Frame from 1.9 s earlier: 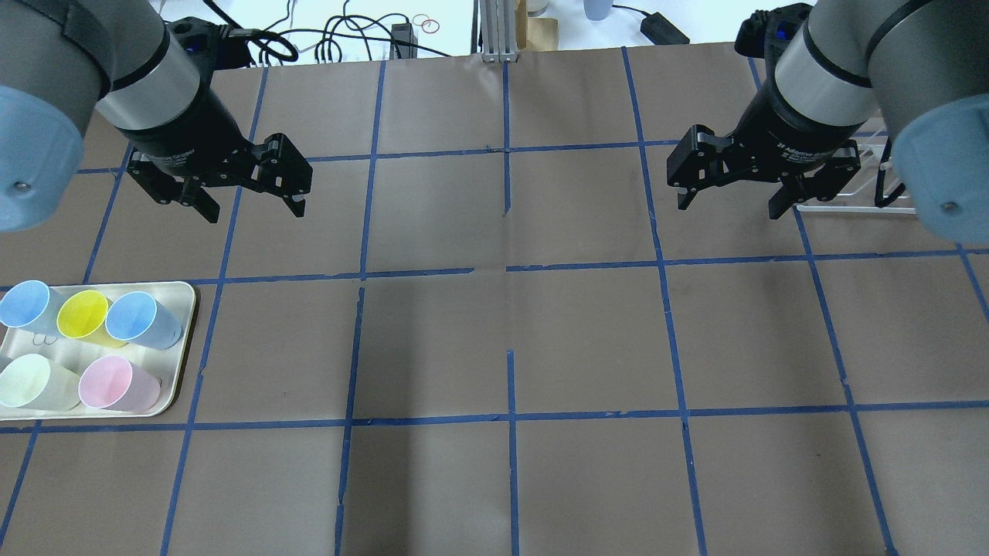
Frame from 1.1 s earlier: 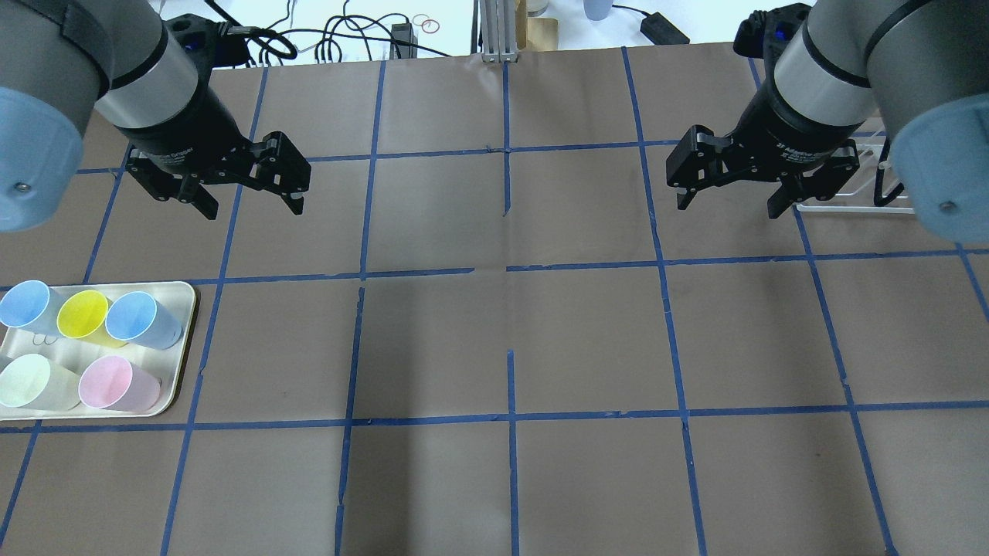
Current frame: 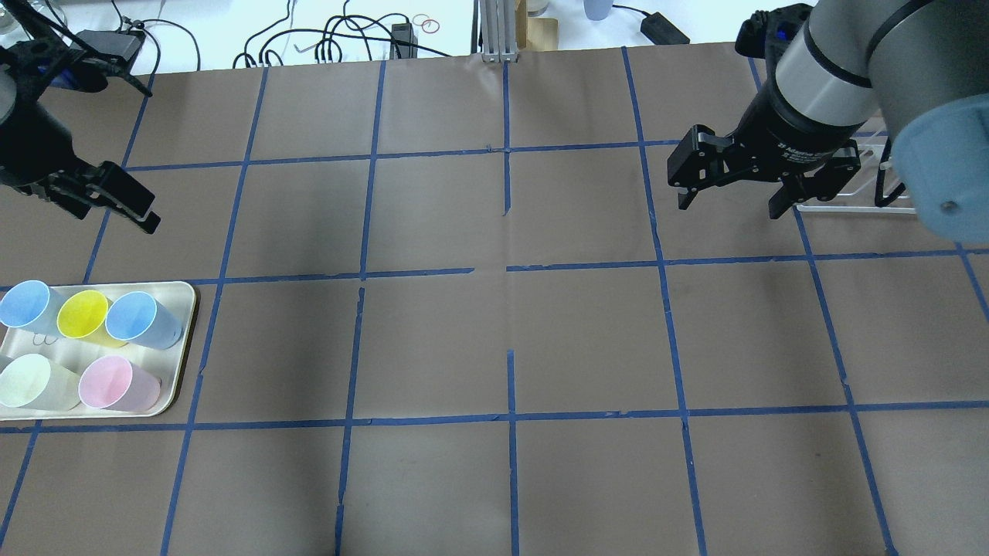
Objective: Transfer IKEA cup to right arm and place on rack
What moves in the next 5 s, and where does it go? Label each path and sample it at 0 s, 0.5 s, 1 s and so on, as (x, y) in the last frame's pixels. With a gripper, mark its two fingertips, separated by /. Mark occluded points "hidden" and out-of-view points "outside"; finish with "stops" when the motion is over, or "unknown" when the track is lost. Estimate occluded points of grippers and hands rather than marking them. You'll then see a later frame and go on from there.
light blue plastic cup: (144, 320) (144, 320) (144, 320) (144, 320) (144, 320) (144, 320) (144, 320) (144, 318) (144, 314) (141, 298) (187, 252)
robot's left gripper: (87, 213)/(151, 226) (55, 237)/(102, 264) (90, 259)/(127, 288) (109, 271)/(139, 301) (106, 279)/(135, 309) (97, 291)/(125, 320) (115, 290)/(142, 317) (128, 297)/(144, 313) (134, 303)/(136, 305) (123, 292)/(124, 293) (149, 257)/(150, 258)
robot's right gripper: (688, 198)/(772, 208) (688, 199)/(772, 208) (688, 199)/(771, 209) (687, 199)/(770, 208) (687, 199)/(771, 208) (688, 199)/(772, 208) (689, 199)/(772, 208) (689, 199)/(772, 208) (689, 199)/(772, 208) (672, 193)/(752, 206) (619, 175)/(692, 198)

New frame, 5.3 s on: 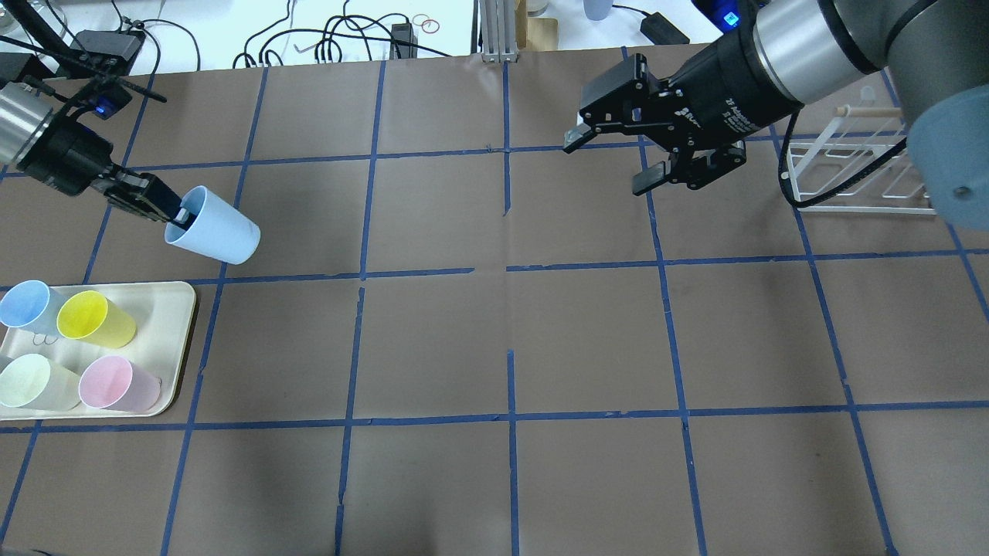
light blue plastic cup: (213, 227) (291, 156) (370, 86) (446, 56) (486, 45) (506, 40) (508, 42) (508, 44) (507, 45) (505, 41) (513, 32)
robot's left gripper: (202, 230)/(203, 230) (307, 157)/(307, 155) (366, 116)/(366, 113) (444, 90)/(444, 87) (483, 82)/(483, 79) (501, 75)/(501, 72) (502, 76)/(502, 73) (501, 80)/(501, 77) (500, 81)/(500, 78) (499, 80)/(499, 77) (486, 101)/(487, 40)
robot's right gripper: (570, 146)/(635, 184) (532, 58)/(571, 134) outside/(566, 90) outside/(558, 87) outside/(556, 75) outside/(543, 85) outside/(533, 94) outside/(524, 88) outside/(520, 85) (523, 2)/(519, 81) outside/(523, 71)

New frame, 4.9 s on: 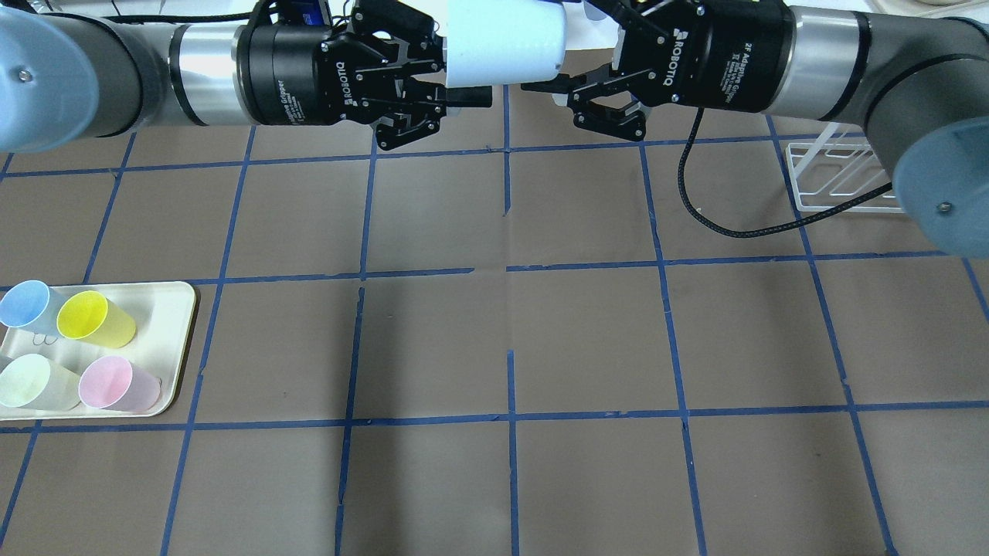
light blue plastic cup: (504, 39) (538, 14) (617, 4) (653, 57) (730, 106) (810, 154) (864, 175) (885, 162) (897, 156) stops
robot's left gripper: (492, 96)/(493, 53) (457, 111)/(459, 13) (411, 129)/(435, 45) (320, 175)/(377, 138) (233, 174)/(308, 159) (216, 163)/(294, 150) (222, 160)/(299, 149) (238, 163)/(315, 155) stops
robot's right gripper: outside/(520, 76) outside/(549, 50) outside/(634, 28) (681, 49)/(695, 105) (735, 132)/(772, 162) (820, 162)/(872, 166) (862, 144)/(913, 136) (896, 136)/(947, 126) (903, 130)/(952, 118) (901, 122)/(950, 111) (894, 129)/(941, 118)

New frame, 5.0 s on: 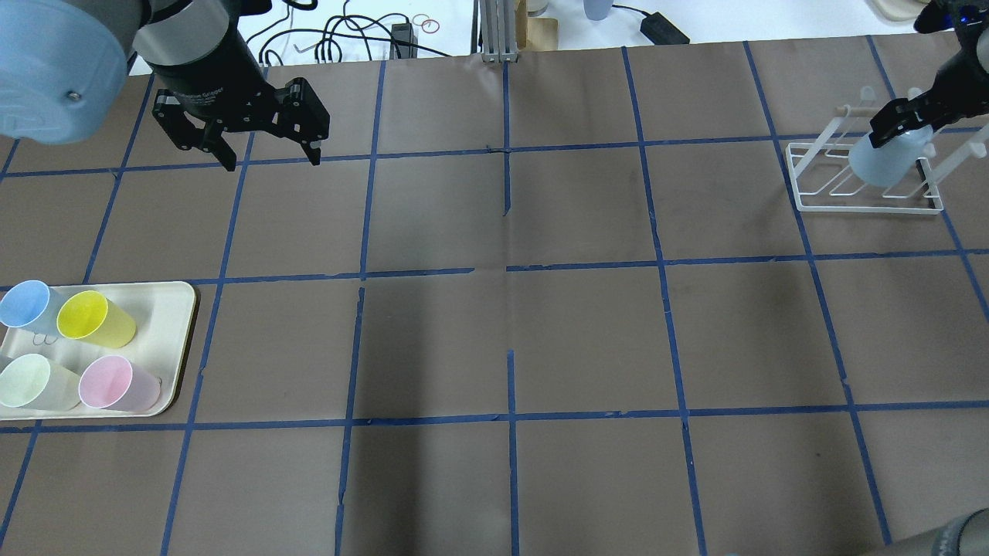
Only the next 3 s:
light blue plastic cup: (890, 153) (882, 163) (873, 172) stops
robot's right gripper: (894, 129)/(941, 118) (884, 145)/(929, 136) (877, 153)/(920, 145) (877, 153)/(929, 143) (888, 145)/(954, 133) (885, 162)/(961, 154) (787, 186)/(874, 185)

